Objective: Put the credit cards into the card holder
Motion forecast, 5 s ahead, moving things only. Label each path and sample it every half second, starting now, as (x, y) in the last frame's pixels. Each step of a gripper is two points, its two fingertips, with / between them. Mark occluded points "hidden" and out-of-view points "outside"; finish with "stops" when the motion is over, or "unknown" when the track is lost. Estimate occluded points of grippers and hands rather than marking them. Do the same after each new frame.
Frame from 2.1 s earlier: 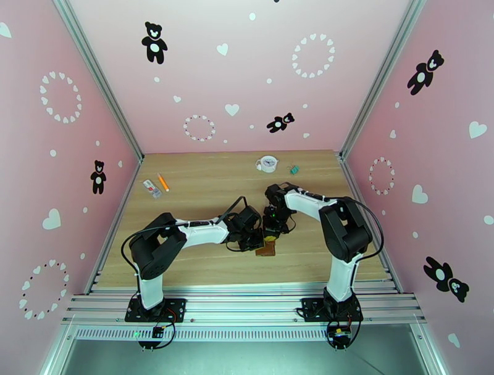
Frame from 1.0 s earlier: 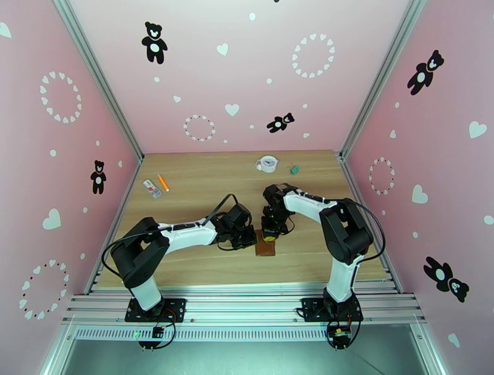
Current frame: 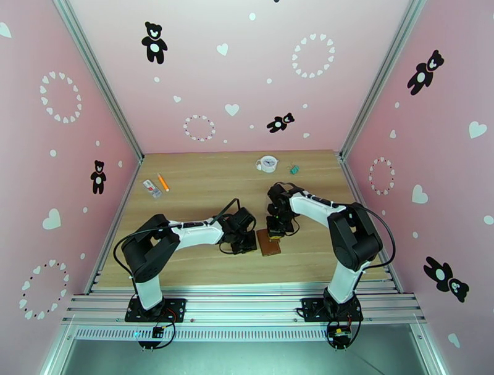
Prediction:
left gripper: (255, 248)/(255, 241) (257, 248)/(256, 240) (259, 248)/(258, 240) (260, 248)/(260, 240) (261, 248)/(260, 240) (261, 248)/(260, 240) (261, 248)/(260, 240) (261, 248)/(260, 240) (259, 245)/(259, 238) (225, 221)/(204, 222) (191, 214)/(157, 224)
right gripper: (272, 239)/(272, 235) (272, 240)/(271, 236) (272, 240)/(270, 236) (271, 242)/(270, 238) (272, 244)/(271, 240) (272, 243)/(270, 239) (272, 242)/(270, 238) (271, 242)/(270, 238) (268, 242)/(267, 237) (280, 229)/(290, 225) (294, 231)/(315, 229)

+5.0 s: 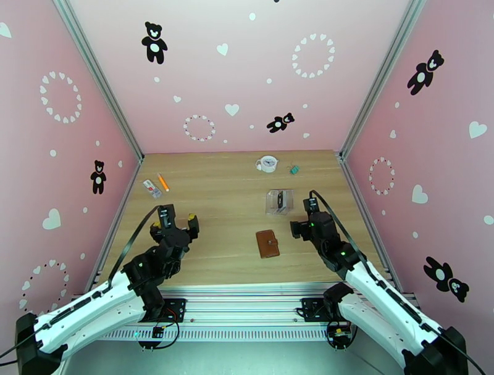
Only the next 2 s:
left gripper: (191, 214)/(157, 224) (170, 204)/(138, 218) (174, 202)/(142, 213) (179, 200)/(147, 208) (181, 198)/(150, 204)
right gripper: (294, 231)/(315, 229) (303, 219)/(325, 218) (301, 209)/(329, 209) (300, 206)/(331, 206) (299, 204)/(331, 205)

